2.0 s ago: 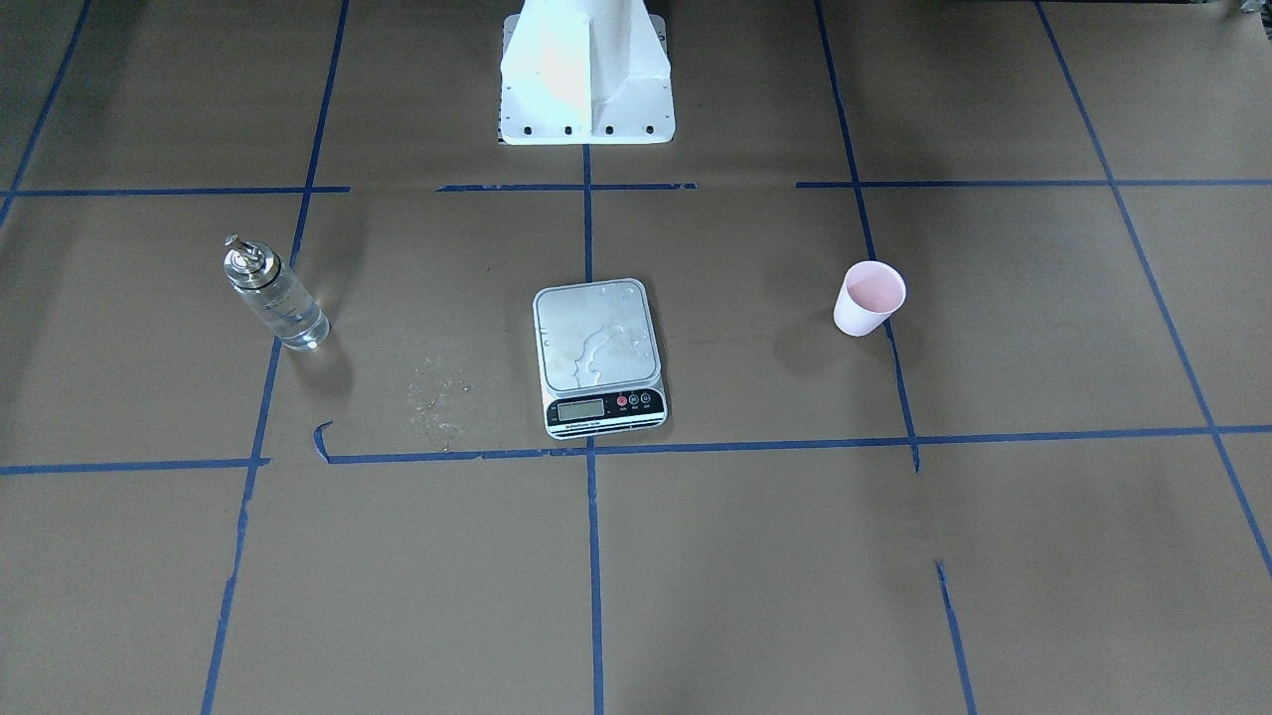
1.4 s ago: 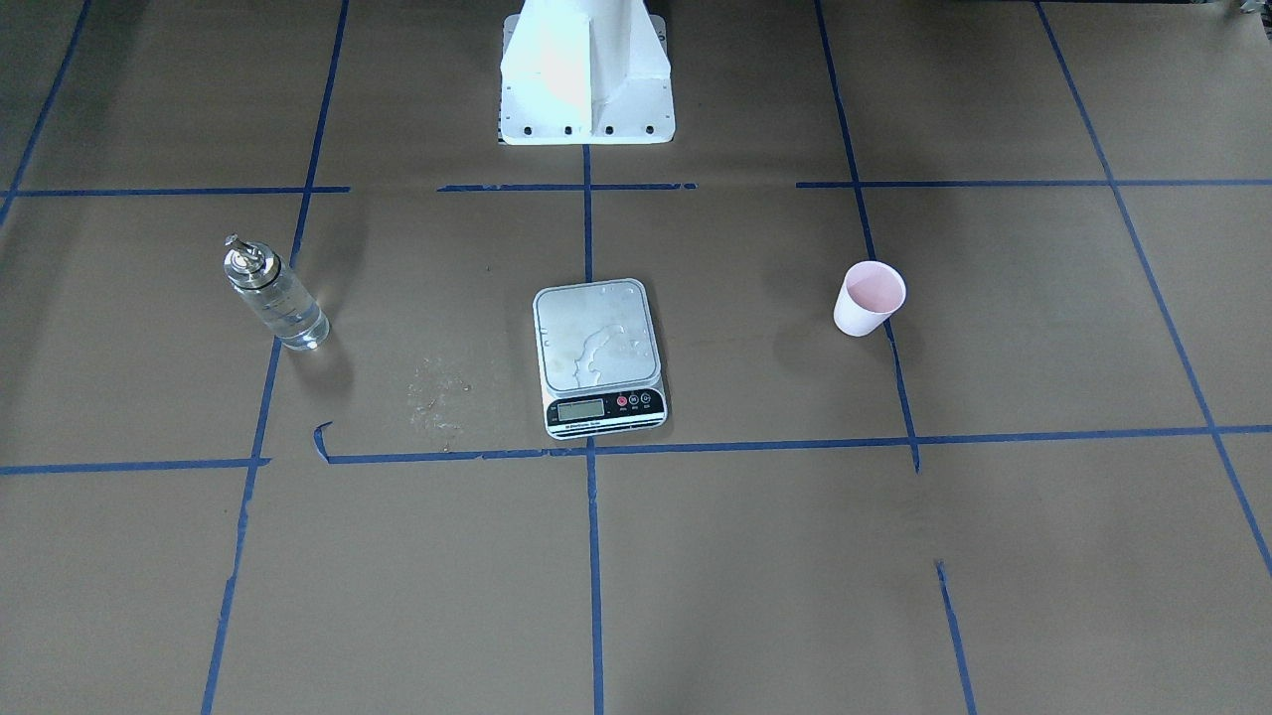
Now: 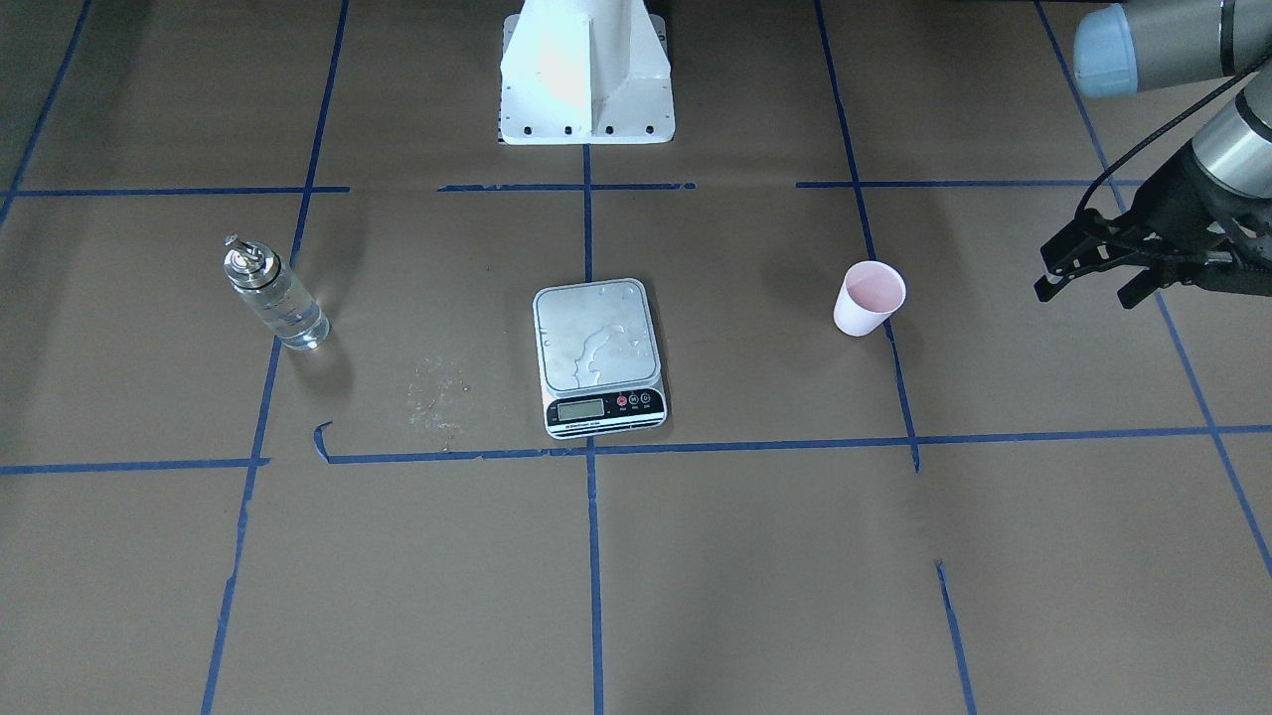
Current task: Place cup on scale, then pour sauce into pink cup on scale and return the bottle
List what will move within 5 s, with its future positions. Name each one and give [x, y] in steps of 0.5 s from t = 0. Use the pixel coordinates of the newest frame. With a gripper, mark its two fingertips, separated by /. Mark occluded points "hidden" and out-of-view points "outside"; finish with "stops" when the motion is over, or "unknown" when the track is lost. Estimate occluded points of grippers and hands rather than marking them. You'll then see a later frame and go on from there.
pink cup: [869, 298] [869, 298] [869, 298] [869, 298] [869, 298] [869, 298] [798, 299] [722, 299] [664, 302] [635, 308] [607, 313]
robot's left gripper: [1105, 313]/[1029, 305] [1029, 287]/[967, 284] [970, 284]/[910, 286] [938, 289]/[877, 292] [925, 293]/[866, 296] [897, 302]/[857, 304] [875, 297]/[872, 297] [809, 280]/[806, 281] [652, 296]/[650, 297] [608, 305]/[605, 306] [610, 305]/[608, 306]

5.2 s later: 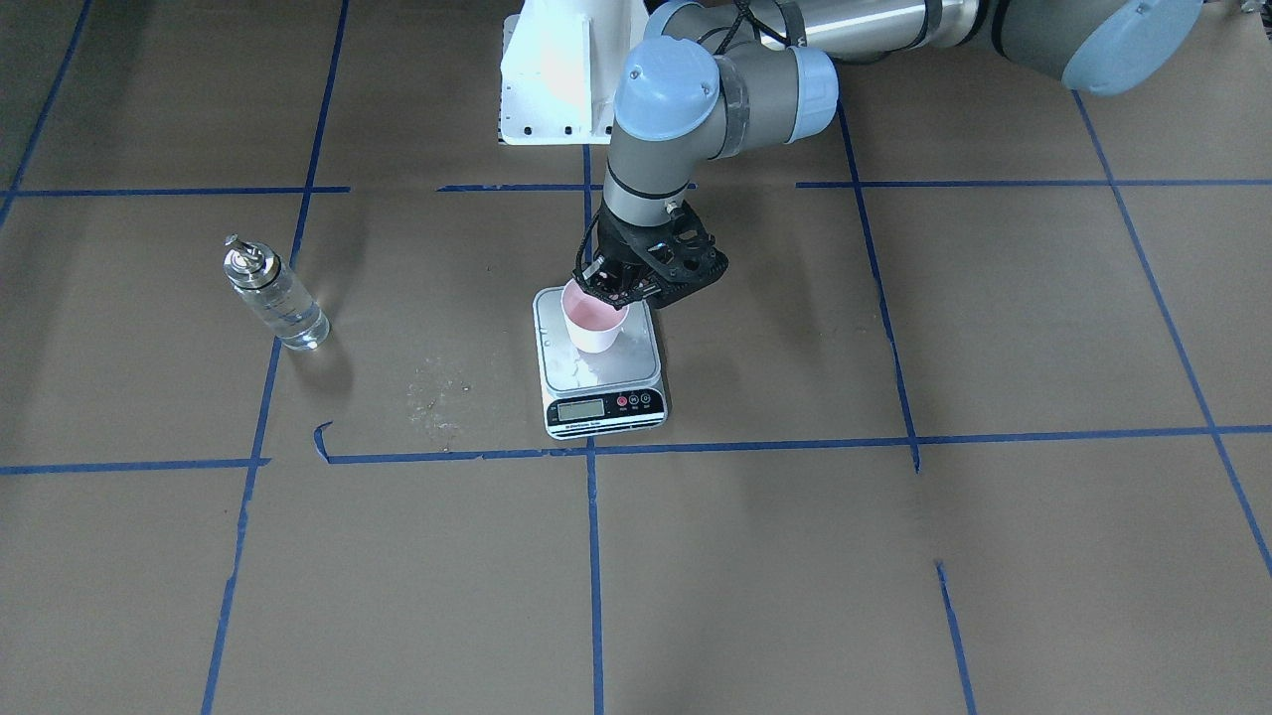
robot's left gripper: [614, 305]/[611, 306] [623, 304]/[609, 310] [642, 279]/[586, 302] [686, 239]/[614, 259] [816, 258]/[739, 274] [1002, 296]/[917, 306] [1130, 321]/[1035, 325] [1148, 330]/[1051, 333] [1149, 332]/[1052, 335] [1150, 340]/[1054, 344] [1150, 341]/[1055, 346]
robot's right gripper: outside outside outside outside [9, 163]/outside [186, 122]/[108, 123] [263, 139]/[181, 134] [262, 183]/[180, 179] [272, 244]/[197, 244] [295, 265]/[222, 266] [317, 277]/[245, 278]

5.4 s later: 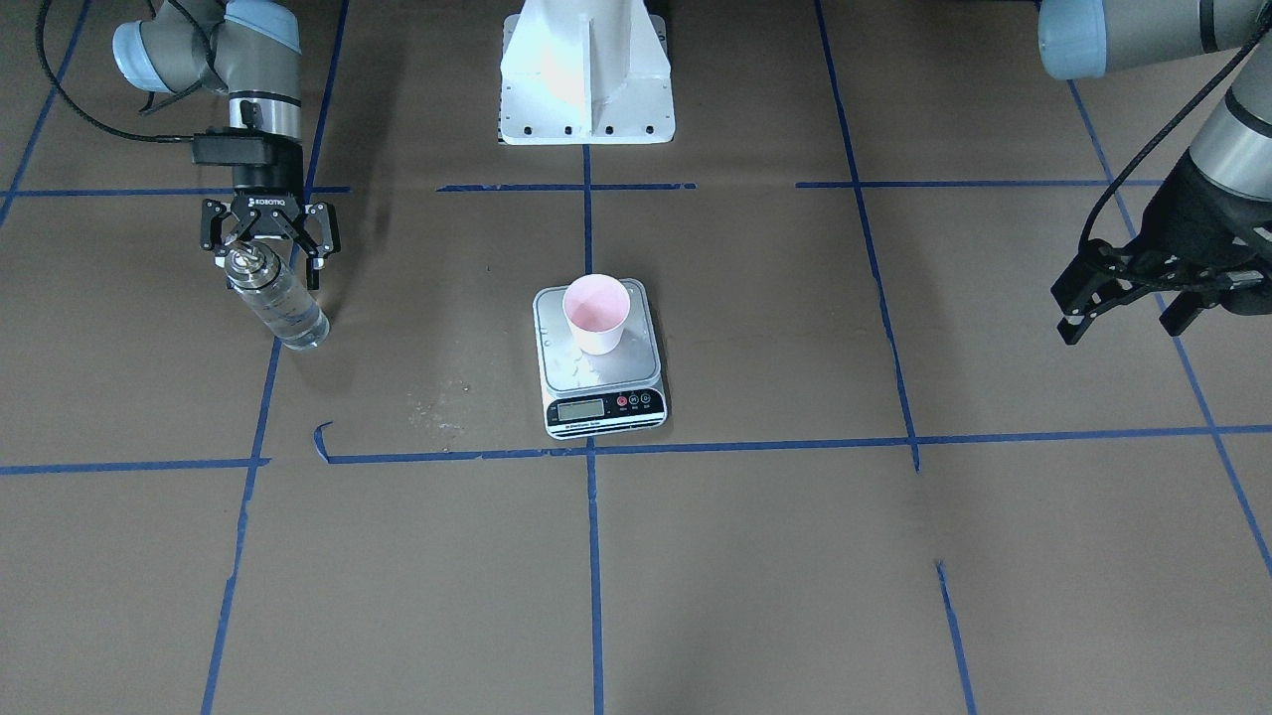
clear bottle with metal spout: [278, 296] [278, 297] [277, 299] [276, 301] [290, 297] [331, 284] [371, 271] [408, 268] [416, 286] [422, 304] [438, 315]
robot's left gripper: [1149, 342]/[1054, 348] [1148, 343]/[1053, 349] [1148, 343]/[1053, 349] [1140, 338]/[1047, 344] [1136, 338]/[1043, 344] [1138, 338]/[1046, 343] [1168, 351]/[1072, 353] outside/[1175, 357] outside/[1220, 338] stops
robot's right gripper: [311, 289]/[238, 288] [315, 302]/[242, 300] [313, 313]/[240, 309] [317, 329]/[247, 325] [312, 331]/[260, 332] [357, 312]/[298, 316] [405, 306]/[343, 307] [429, 311]/[380, 297] [420, 324]/[380, 308] [425, 355]/[393, 340] [431, 365]/[410, 349]

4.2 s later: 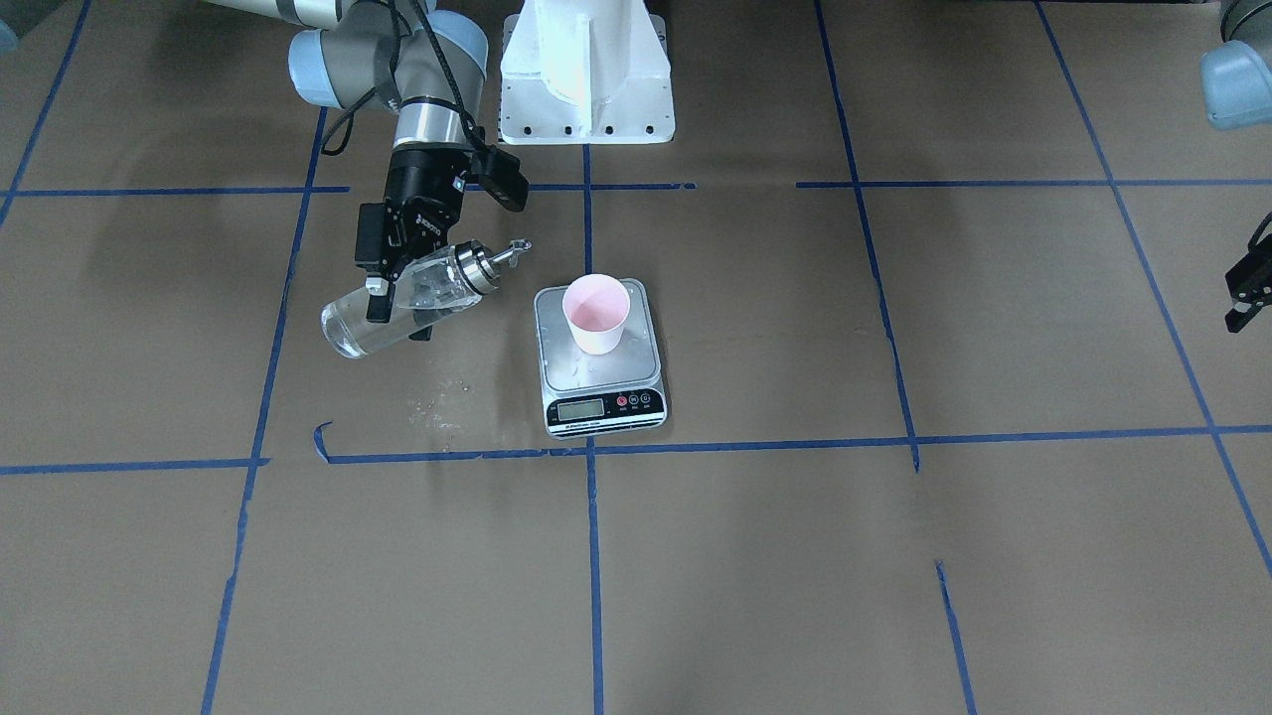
clear bottle with metal spout: [413, 298] [429, 309] [445, 320] [454, 321] [456, 310] [457, 302] [457, 302] [461, 305] [445, 308] [394, 308] [327, 314]
robot's left gripper: outside/[1221, 339] outside/[1223, 342] outside/[1228, 349] outside/[1234, 357] outside/[1238, 359] stops
robot's right gripper: [416, 339]/[380, 324] [430, 360]/[402, 345] [436, 367]/[420, 350] [441, 358]/[436, 337] [436, 347]/[442, 324] [438, 336]/[449, 312] [447, 334]/[446, 311] [454, 342]/[440, 323] [473, 343]/[435, 331] [423, 346]/[365, 344] [314, 345]/[254, 344]

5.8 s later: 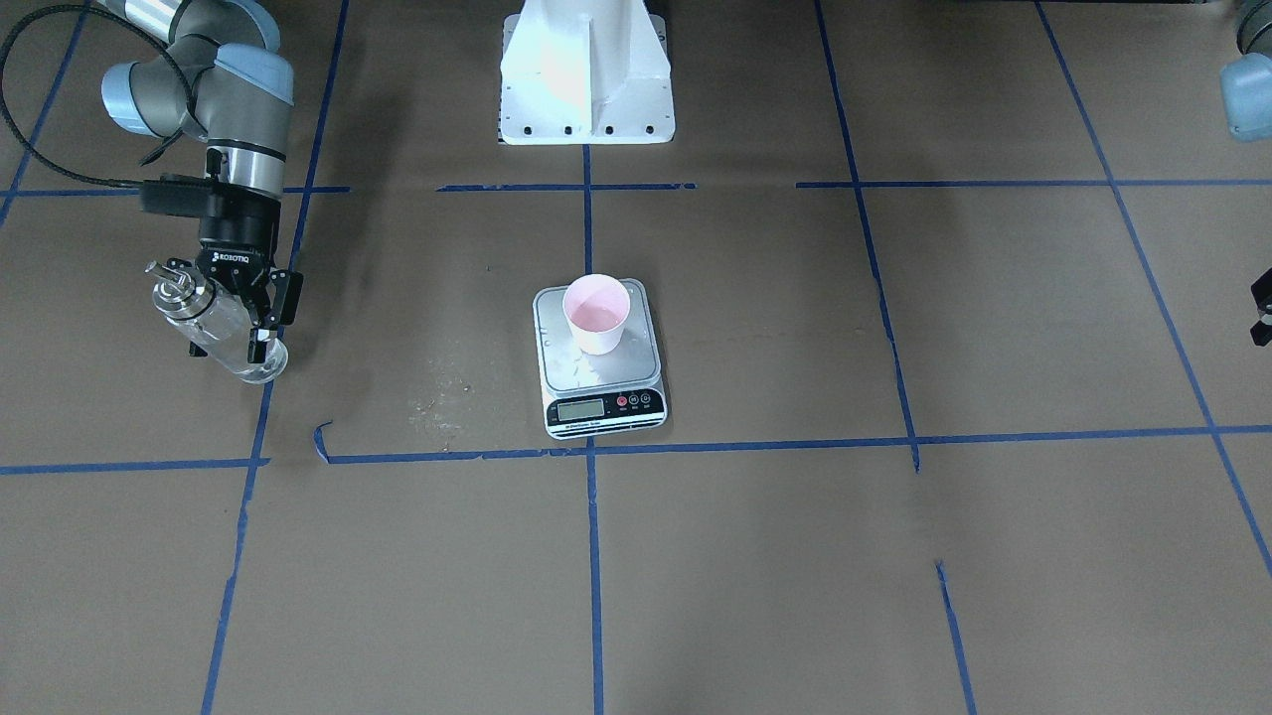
robot's right gripper: [253, 361]/[203, 355] [256, 366]/[205, 359] [265, 366]/[215, 359] [273, 365]/[223, 358] [281, 361]/[218, 353] [292, 347]/[222, 340] [266, 318]/[194, 311] [283, 281]/[210, 274] [306, 204]/[232, 196] [266, 147]/[181, 145] [48, 193]/outside

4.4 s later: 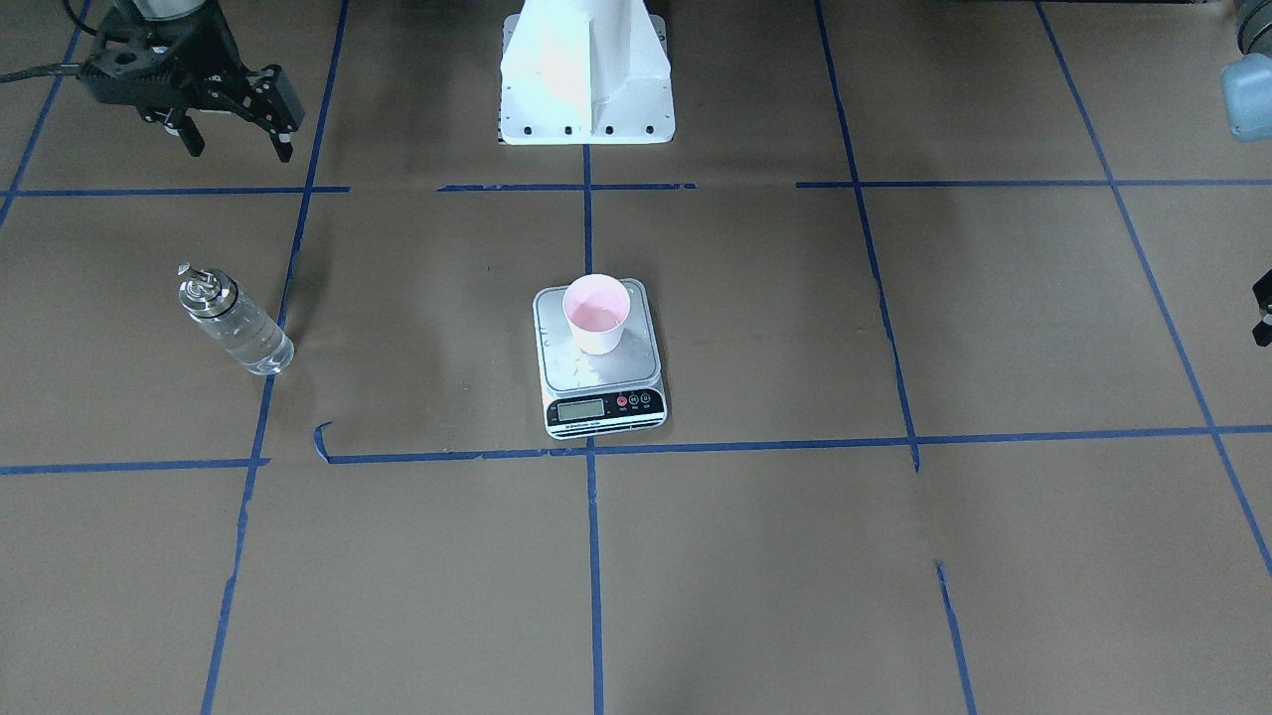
robot's left gripper: outside/[1248, 353] outside/[1250, 354] outside/[1250, 346] outside outside outside outside stops
robot's right gripper: [286, 157]/[204, 152] [126, 167]/[31, 179] outside outside outside outside outside outside outside stops

